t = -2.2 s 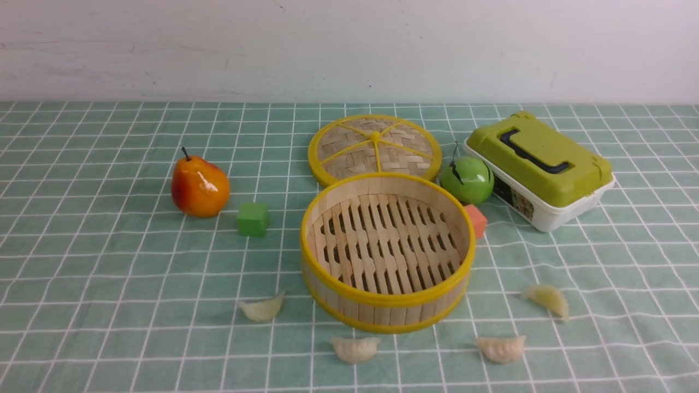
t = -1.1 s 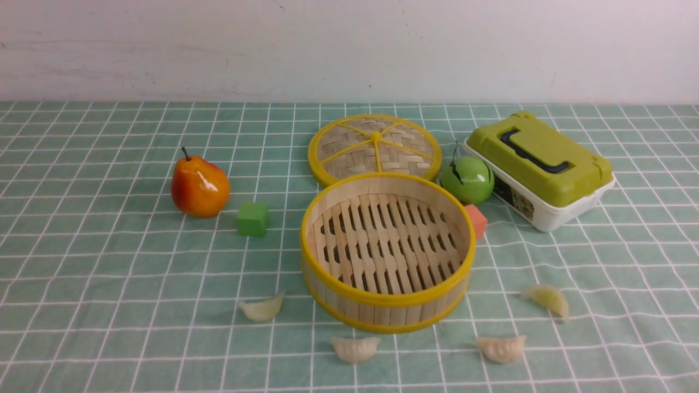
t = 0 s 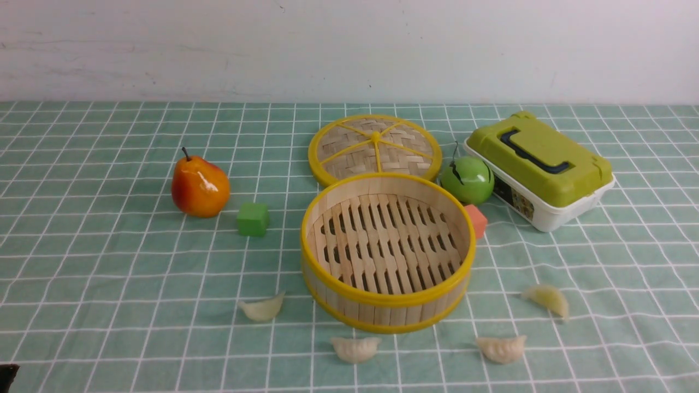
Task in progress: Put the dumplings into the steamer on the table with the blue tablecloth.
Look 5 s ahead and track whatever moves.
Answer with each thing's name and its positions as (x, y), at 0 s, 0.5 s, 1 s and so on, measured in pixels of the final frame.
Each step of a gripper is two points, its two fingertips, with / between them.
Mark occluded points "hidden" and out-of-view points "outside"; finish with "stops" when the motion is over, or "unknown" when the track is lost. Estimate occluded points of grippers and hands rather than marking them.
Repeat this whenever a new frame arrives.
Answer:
pale greenish dumpling: (262, 309) (262, 309) (262, 309) (261, 309) (281, 297) (335, 268) (390, 239) (413, 225) stops
robot's left gripper: (4, 373)/outside (33, 326)/(39, 322) (169, 337)/(169, 337) (246, 287)/(274, 315) (258, 307)/(272, 320) (386, 194)/(407, 202) (402, 227)/(430, 235) (335, 152)/(389, 172) (326, 331)/(356, 367) (352, 332)/(377, 367) (344, 366)/(354, 380)
robot's right gripper: outside outside (614, 355)/(615, 354) (621, 355)/(622, 354) (621, 348)/(623, 346) (620, 345)/(623, 343) (637, 365)/(641, 361) (630, 356)/(634, 352) (629, 351)/(634, 346) (629, 357)/(635, 351) (628, 358)/(635, 351)

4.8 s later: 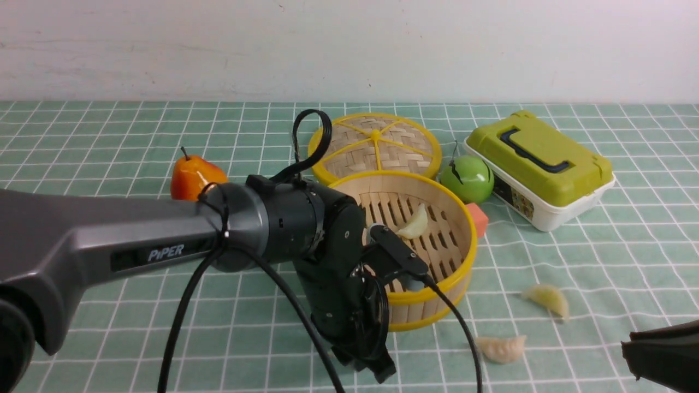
yellow-green dumpling: (548, 300) (548, 300) (548, 300) (548, 300) (548, 300) (552, 303) (436, 278) (388, 267) stops
white dumpling: (501, 348) (501, 348) (501, 348) (501, 348) (501, 348) (501, 348) (501, 348) hidden hidden (522, 309) (462, 278)
robot's left gripper: (354, 353)/(366, 371) (376, 257)/(392, 264) (369, 226)/(385, 228) (336, 161)/(372, 168) (240, 229)/(240, 229) outside outside outside outside outside outside
robot's right gripper: (628, 358)/(635, 351) (627, 358)/(634, 351) (659, 368)/(668, 362) (603, 320)/(622, 313) (530, 305)/(574, 290) (538, 301)/(553, 294) (410, 225)/(424, 216) (377, 268)/(415, 248) (493, 361)/(507, 318) (499, 354)/(504, 337) (417, 226)/(432, 217)

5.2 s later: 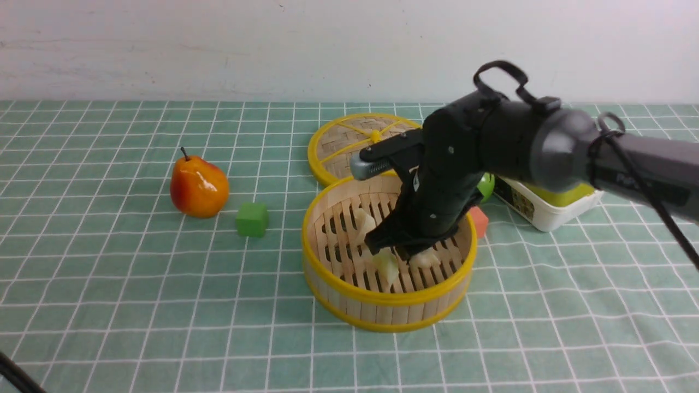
robot's left gripper: outside outside outside outside outside outside outside outside (71, 391)/outside outside outside
robot's right gripper: (403, 251)/(417, 244) (403, 230)/(435, 218) (504, 180)/(504, 180) (632, 185)/(632, 185) (638, 211)/(639, 211) outside outside stops

